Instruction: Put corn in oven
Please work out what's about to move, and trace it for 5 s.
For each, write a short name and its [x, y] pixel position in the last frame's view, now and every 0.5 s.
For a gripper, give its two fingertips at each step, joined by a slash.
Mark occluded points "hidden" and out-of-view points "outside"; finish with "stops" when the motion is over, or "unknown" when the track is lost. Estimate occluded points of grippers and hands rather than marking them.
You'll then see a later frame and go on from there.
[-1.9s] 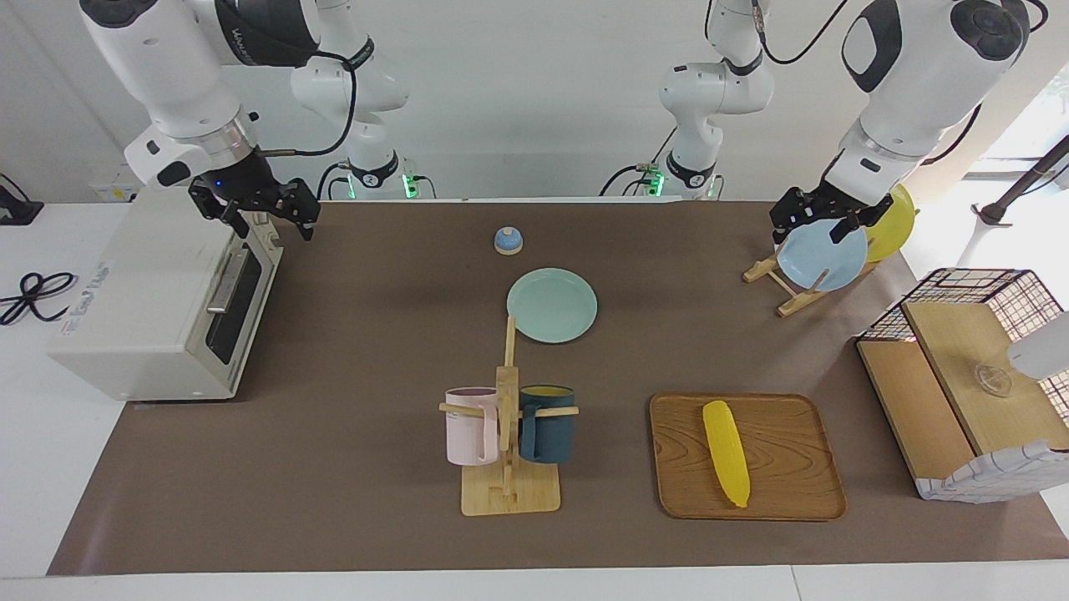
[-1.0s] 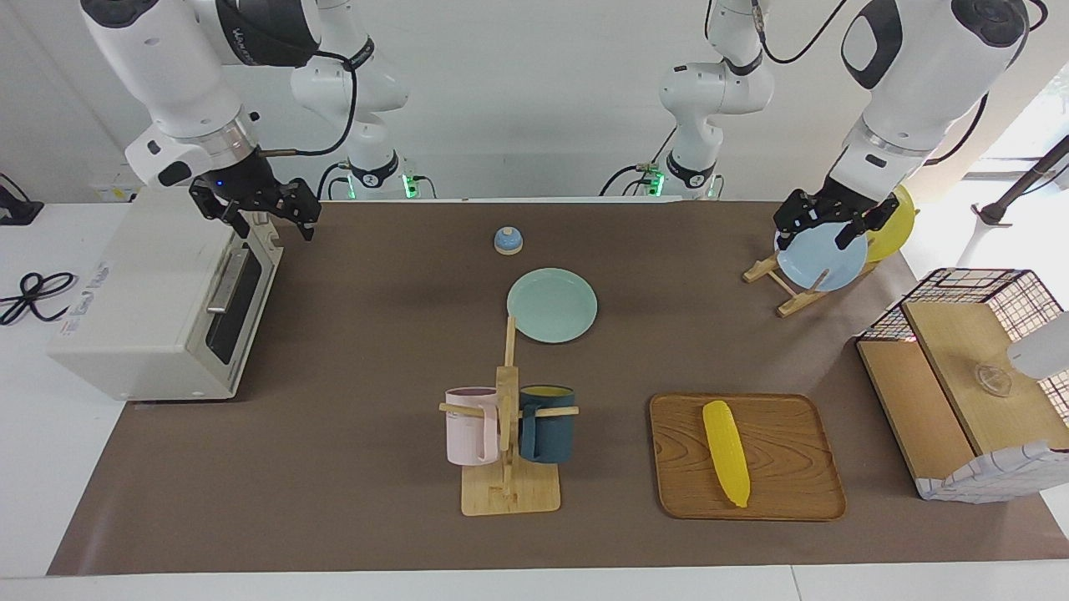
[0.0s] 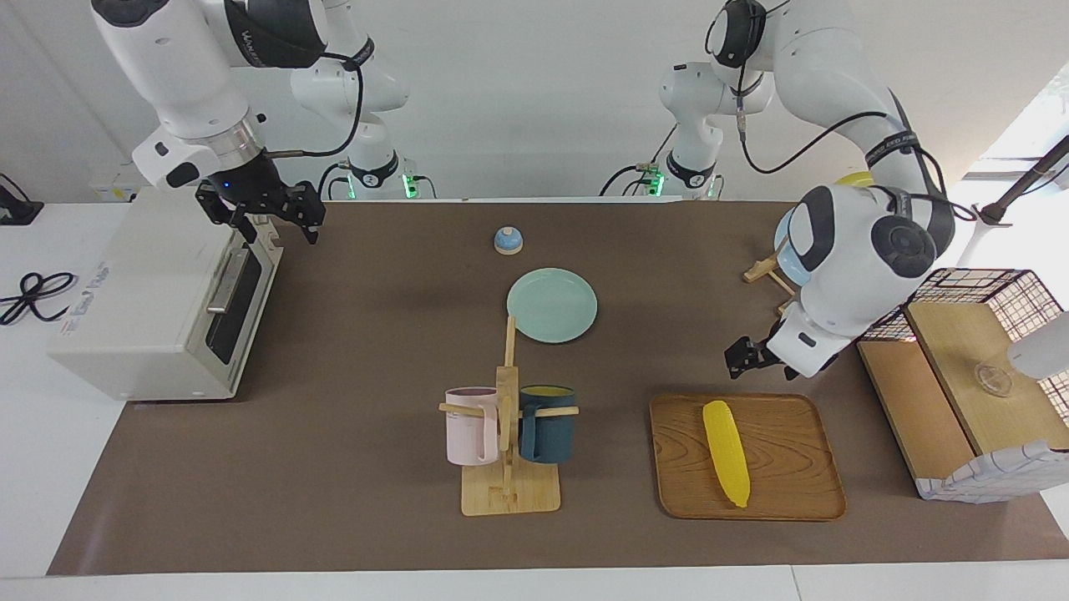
yellow corn cob: [727, 452] [727, 452] [726, 453] [725, 454] [729, 437] [703, 372] [622, 310] [573, 297] [556, 298] stops
toaster oven door: [241, 305] [241, 305] [241, 305] [241, 305] [241, 305] [241, 305] [245, 305] [253, 307] [267, 313] [279, 319] [285, 324]
robot's left gripper: [728, 392]/[778, 394] [714, 425]/[765, 429] [701, 437]/[750, 443] [706, 439]/[751, 446] [709, 434]/[739, 438] [694, 357]/[726, 358] [603, 290]/[632, 290] [554, 291]/[580, 292] [538, 288]/[564, 290] [535, 294]/[559, 295] [530, 293]/[571, 296]
robot's right gripper: [254, 242]/[310, 243] [262, 269]/[270, 270] [235, 277]/[235, 277] [228, 279]/[229, 279] [228, 279]/[229, 279] [225, 280]/[226, 280] [250, 284]/[251, 284] [287, 299]/[287, 299] [305, 308]/[305, 308] [321, 320]/[322, 320] [332, 329]/[332, 329]

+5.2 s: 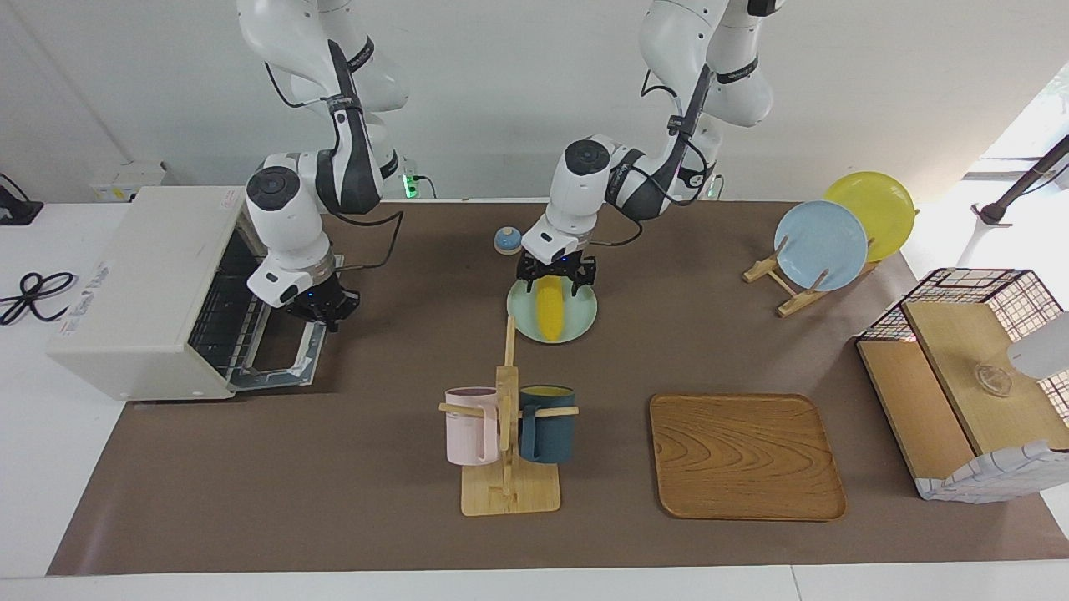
yellow corn cob: [550, 302] [550, 302] [550, 302] [550, 302] [550, 302] [550, 302] [544, 299] [505, 303] [455, 309] [358, 307] [271, 305]
light green plate: [551, 305] [551, 305] [551, 305] [551, 305] [551, 305] [551, 305] [548, 302] [509, 306] [458, 313] [362, 308] [277, 303]
robot's left gripper: [541, 297]/[583, 299] [634, 306]/[682, 307] [734, 288]/[786, 289] [757, 235]/[812, 234] [766, 232]/[821, 231] [766, 237]/[820, 235] [770, 240]/[824, 239] [769, 239]/[824, 240] [770, 241]/[825, 242] [772, 238]/[827, 239] [777, 233]/[832, 233]
robot's right gripper: [336, 334]/[337, 334] [351, 336]/[351, 336] [400, 321]/[420, 321] [481, 298]/[508, 298] [575, 303]/[601, 304] [583, 306]/[608, 305] [586, 301]/[589, 301] [560, 296]/[562, 296] [483, 313]/[484, 313] [377, 297]/[378, 297] [317, 302]/[319, 302]

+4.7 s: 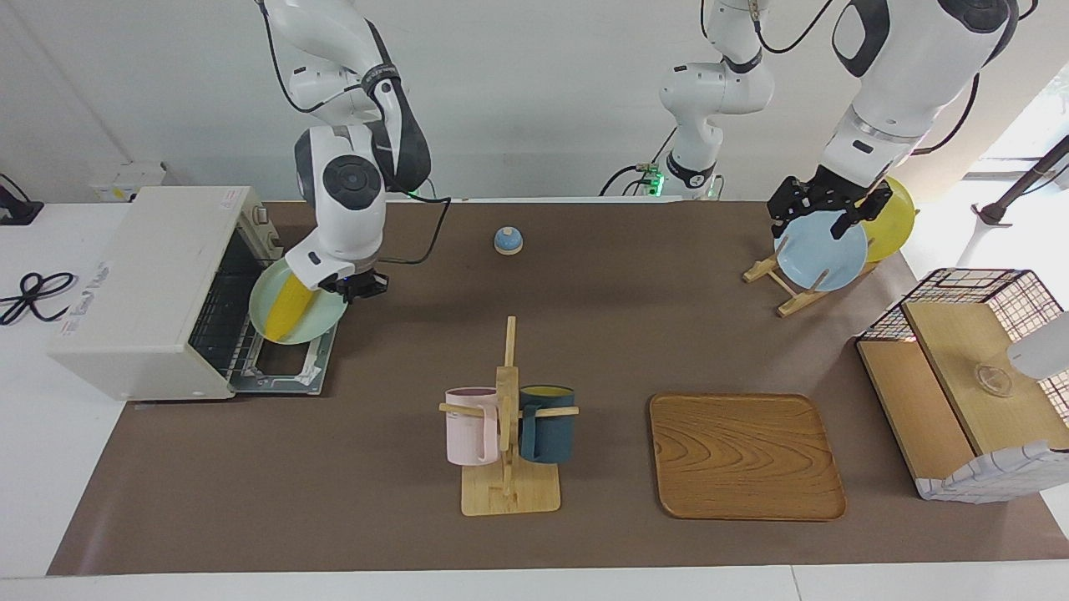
yellow corn cob: [292, 302] [252, 308] [233, 311] [234, 311] [237, 310] [241, 306] [241, 305] [241, 305] [241, 305] [235, 303] [222, 297]
light green plate: [299, 300] [258, 306] [237, 308] [237, 308] [241, 306] [242, 305] [242, 305] [242, 305] [242, 305] [236, 304] [217, 300]
toaster oven door: [292, 329] [292, 329] [292, 329] [292, 329] [292, 329] [292, 329] [292, 329] [292, 329] [292, 329] [286, 325] [264, 313]
robot's right gripper: [348, 300]/[349, 300] [301, 303]/[303, 303] [278, 305]/[280, 306] [272, 305]/[291, 307] [272, 305]/[294, 306] [323, 312]/[324, 312] [343, 330]/[343, 330] [346, 334]/[346, 334] [343, 332]/[344, 332] [337, 327]/[337, 327] [285, 290]/[286, 290]

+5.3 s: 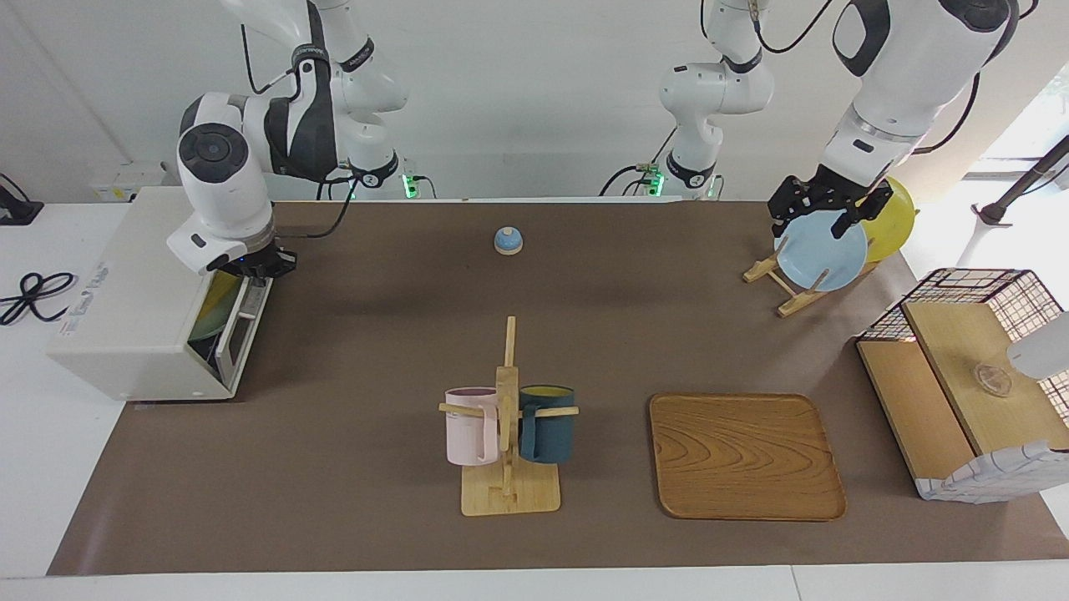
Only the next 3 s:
robot's right gripper: [259, 282]/[260, 282] [236, 276]/[236, 276] [226, 253]/[248, 253] [253, 239]/[312, 232] [262, 233]/[322, 226] [258, 237]/[318, 230] [253, 236]/[313, 230]

